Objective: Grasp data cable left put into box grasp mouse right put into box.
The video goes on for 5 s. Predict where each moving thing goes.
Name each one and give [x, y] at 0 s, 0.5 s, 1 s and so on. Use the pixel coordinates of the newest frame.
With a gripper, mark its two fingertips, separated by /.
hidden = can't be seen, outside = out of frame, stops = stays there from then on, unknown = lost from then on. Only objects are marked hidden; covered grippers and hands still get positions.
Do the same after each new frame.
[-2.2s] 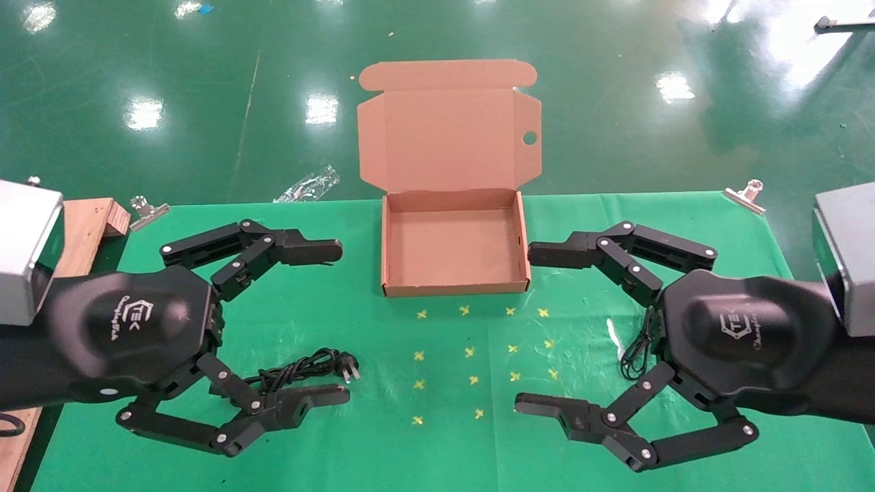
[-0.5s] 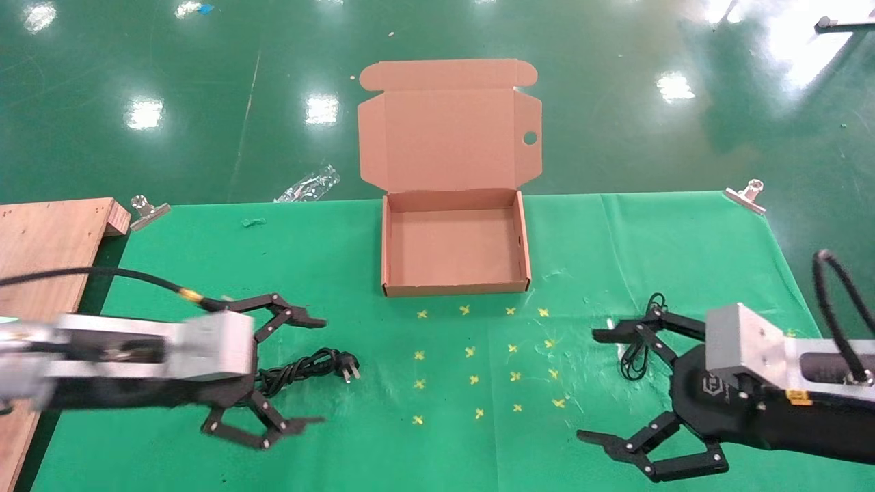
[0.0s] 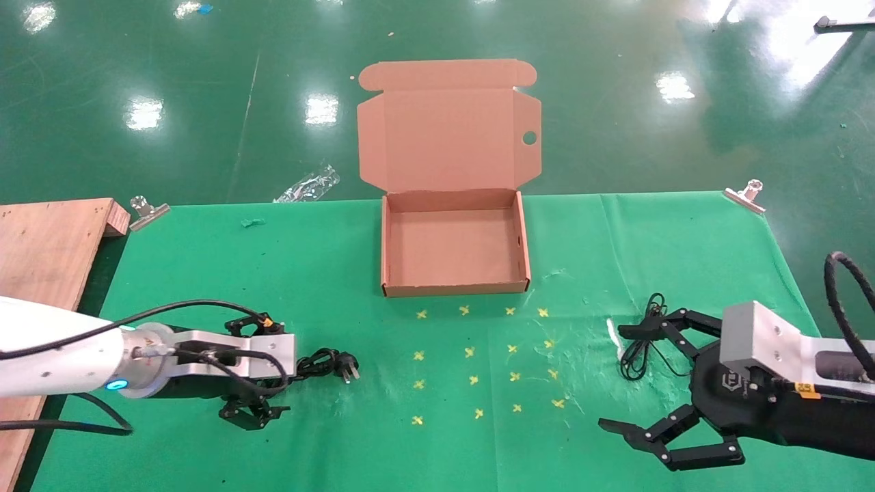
black bundled power cable: [293, 373] [293, 373] [293, 373] [293, 373] [293, 373] [293, 373] [292, 373] [291, 373] [363, 297] [461, 232] [467, 241]
black wired mouse: [681, 351] [681, 351] [681, 351] [681, 351] [681, 351] [680, 351] [678, 350] [671, 350] [664, 309] [703, 259] [749, 244]
robot's left gripper: [281, 409]/[286, 352] [283, 407]/[286, 353] [283, 407]/[286, 353] [283, 407]/[286, 353] [283, 407]/[286, 353] [284, 403]/[287, 356] [288, 393]/[289, 366] [290, 383]/[291, 372] [344, 311]/[344, 302] [452, 241]/[453, 233] [458, 240]/[459, 231]
robot's right gripper: [616, 410]/[630, 338] [637, 411]/[652, 345] [665, 384]/[693, 341] [644, 361]/[679, 333] [640, 363]/[675, 337] [640, 359]/[670, 337] [642, 353]/[659, 341] [647, 347]/[652, 344] [672, 294]/[674, 292] [740, 241]/[743, 239] [768, 223]/[770, 221]

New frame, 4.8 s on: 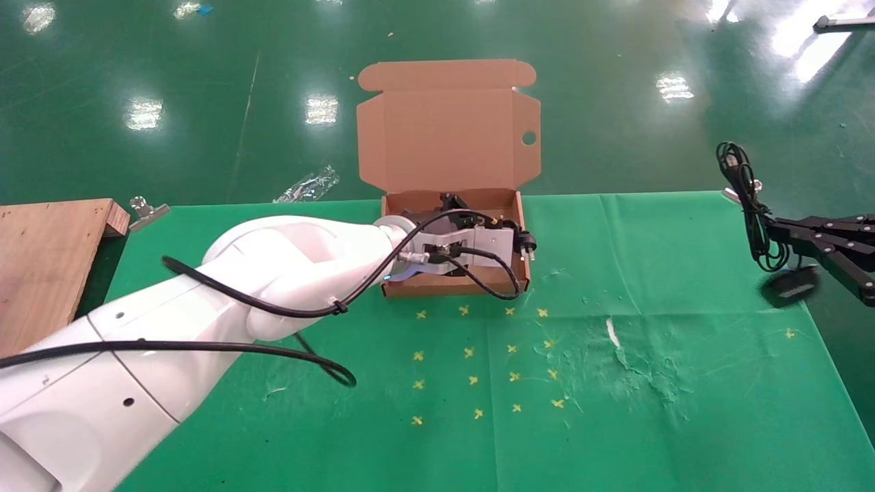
black wired mouse: [774, 250] [711, 235] [583, 237] [471, 239] [473, 252] stops
robot's left gripper: [460, 240]/[461, 232] [430, 225]/[430, 211] [331, 193]/[322, 161] [323, 200]/[308, 154] [321, 202]/[305, 152] [322, 202]/[305, 153] [322, 202]/[306, 153] [322, 202]/[306, 153] [322, 217]/[304, 168] [336, 276]/[315, 230] [362, 318]/[341, 269]
robot's right gripper: [774, 230]/[776, 227] [733, 214]/[735, 211] [598, 204]/[600, 202] [466, 212]/[468, 210] [493, 244]/[494, 242] [491, 244]/[496, 237] [487, 245]/[504, 223] [493, 249]/[519, 209] [506, 266]/[533, 208] [530, 327]/[546, 237] [548, 377]/[554, 264]

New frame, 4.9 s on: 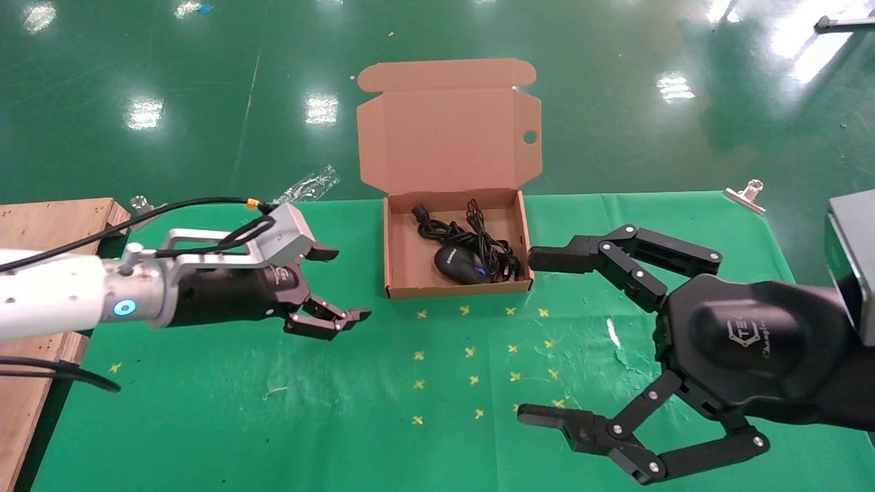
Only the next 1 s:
robot's left gripper: [357, 312]/[335, 264] [374, 339]/[356, 277] [347, 375]/[340, 273]

